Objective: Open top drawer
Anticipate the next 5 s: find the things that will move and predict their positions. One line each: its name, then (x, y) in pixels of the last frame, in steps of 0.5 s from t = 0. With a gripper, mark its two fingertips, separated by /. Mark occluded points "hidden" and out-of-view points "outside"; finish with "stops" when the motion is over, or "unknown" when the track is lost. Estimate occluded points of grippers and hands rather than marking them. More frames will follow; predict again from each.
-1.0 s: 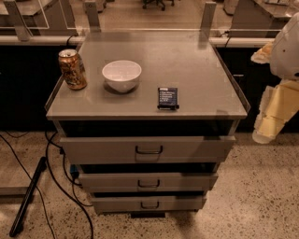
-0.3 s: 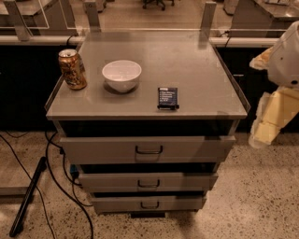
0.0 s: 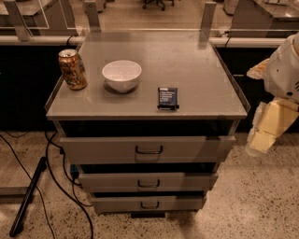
robot gripper with yellow fingers: (248, 74)/(252, 153) (238, 96)/(242, 174) (226, 119)/(224, 194) (221, 121)/(218, 193) (214, 122)/(208, 193) (211, 125)/(205, 191) (208, 127)/(201, 190) (206, 127)/(199, 187) (205, 127)/(197, 185) (201, 125)/(195, 182) (198, 125)/(194, 179)

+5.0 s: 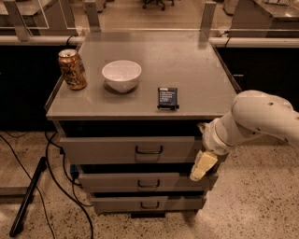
grey drawer with black handle: (148, 144) (148, 144) (148, 144) (148, 144) (148, 144) (148, 144) (148, 145) (148, 147) (148, 150) (148, 155) (148, 159)
robot gripper with yellow fingers: (198, 125)/(194, 179) (193, 127)/(191, 180) (192, 130)/(192, 182) (192, 132)/(194, 183) (192, 133)/(195, 183) (192, 135)/(198, 184) (191, 136)/(201, 186) (189, 138)/(203, 187) (189, 141)/(206, 188) (191, 146)/(211, 188) (192, 151)/(216, 189)

